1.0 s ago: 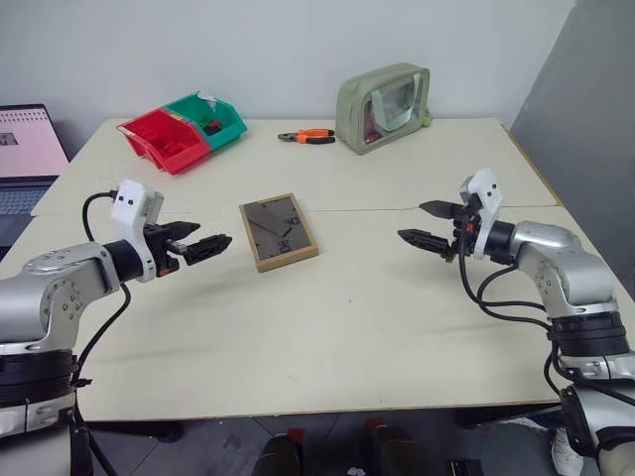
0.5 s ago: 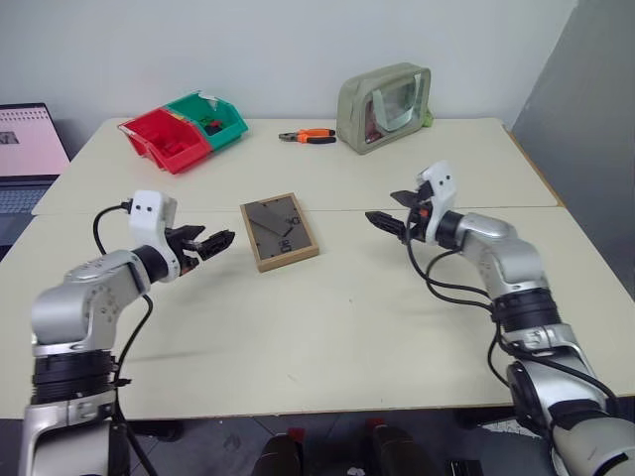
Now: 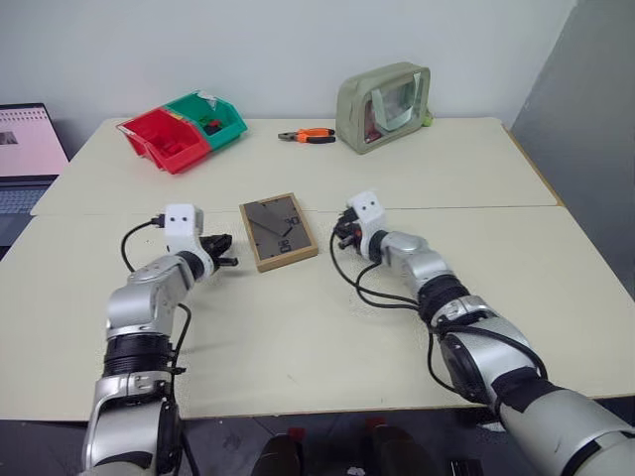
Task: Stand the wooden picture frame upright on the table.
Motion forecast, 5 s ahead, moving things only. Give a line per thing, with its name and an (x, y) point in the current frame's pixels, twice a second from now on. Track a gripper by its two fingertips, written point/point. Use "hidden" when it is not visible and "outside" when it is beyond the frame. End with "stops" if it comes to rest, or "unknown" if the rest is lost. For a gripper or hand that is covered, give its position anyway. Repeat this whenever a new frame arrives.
wooden picture frame: (279, 232) (292, 241) (309, 253) (321, 261) (321, 265) (326, 269) (319, 296) (316, 302) (316, 302) (316, 302) (303, 298)
left gripper: (232, 238)/(213, 238) (256, 259)/(241, 258) (280, 278)/(270, 275) (281, 297)/(274, 293) (270, 291)/(265, 288) (293, 271)/(288, 268) (284, 296)/(279, 293) (252, 314)/(247, 311) (268, 323)/(264, 324) (288, 322)/(278, 335) (312, 316)/(304, 325)
right gripper: (333, 230)/(345, 216) (326, 256)/(335, 246) (323, 286)/(331, 276) (345, 302)/(351, 296) (365, 286)/(370, 282) (353, 261)/(358, 257) (351, 285)/(356, 281) (363, 289)/(367, 285) (362, 292)/(366, 289) (364, 295)/(368, 292) (341, 298)/(346, 295)

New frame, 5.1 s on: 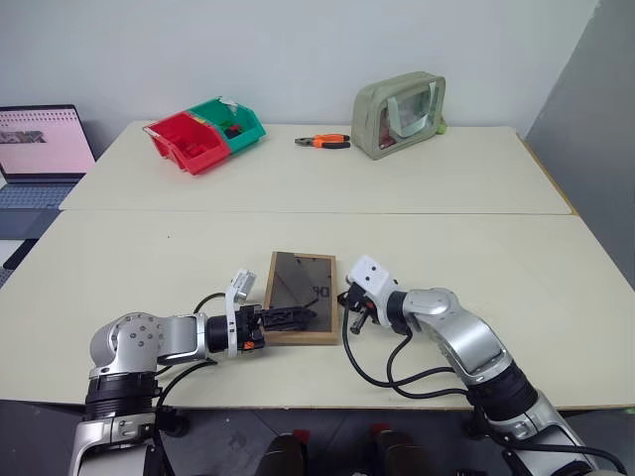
wooden picture frame: (301, 297) (303, 286) (304, 244) (305, 215) (304, 219) (303, 223) (310, 237) (317, 251) (317, 254) (310, 249) (298, 242)
left gripper: (316, 314)/(310, 323) (314, 316)/(310, 322) (314, 284)/(310, 289) (315, 263)/(310, 268) (314, 266)/(309, 271) (312, 269)/(308, 274) (317, 277)/(313, 282) (324, 290)/(319, 296) (312, 281)/(300, 296) (291, 274)/(270, 285) (270, 276)/(240, 272)
right gripper: (336, 298)/(341, 296) (356, 278)/(361, 273) (352, 229)/(365, 214) (329, 214)/(349, 188) (353, 228)/(372, 196) (377, 241)/(395, 204) (368, 242)/(382, 197) (344, 241)/(347, 211) (344, 240)/(342, 223) (334, 250)/(336, 233) (317, 267)/(326, 248)

